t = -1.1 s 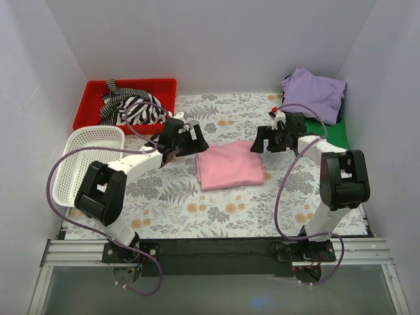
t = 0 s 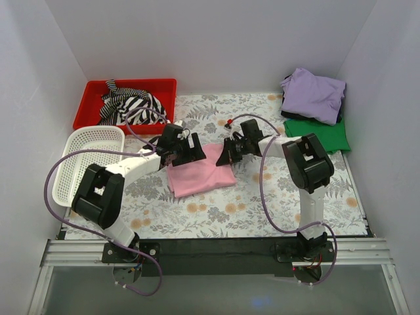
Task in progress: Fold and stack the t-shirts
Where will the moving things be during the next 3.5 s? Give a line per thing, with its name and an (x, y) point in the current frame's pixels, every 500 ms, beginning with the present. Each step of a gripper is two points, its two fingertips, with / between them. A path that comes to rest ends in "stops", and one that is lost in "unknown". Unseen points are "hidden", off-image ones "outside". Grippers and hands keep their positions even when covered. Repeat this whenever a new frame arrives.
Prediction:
pink t-shirt: (201, 171) (252, 100) (287, 77) (301, 84) (308, 86) (321, 92) (326, 100) (325, 100)
robot's left gripper: (189, 161)/(206, 156) (188, 138)/(206, 134) (191, 141)/(209, 136) (195, 144)/(212, 140) (196, 144)/(213, 140) (198, 144)/(215, 140) (199, 144)/(216, 140) (195, 143)/(212, 139)
robot's right gripper: (218, 164)/(218, 164) (250, 98)/(250, 98) (307, 73)/(307, 73) (318, 83)/(318, 83) (321, 89)/(321, 89) (336, 100)/(351, 100) (310, 93)/(331, 92) (255, 116)/(276, 112)

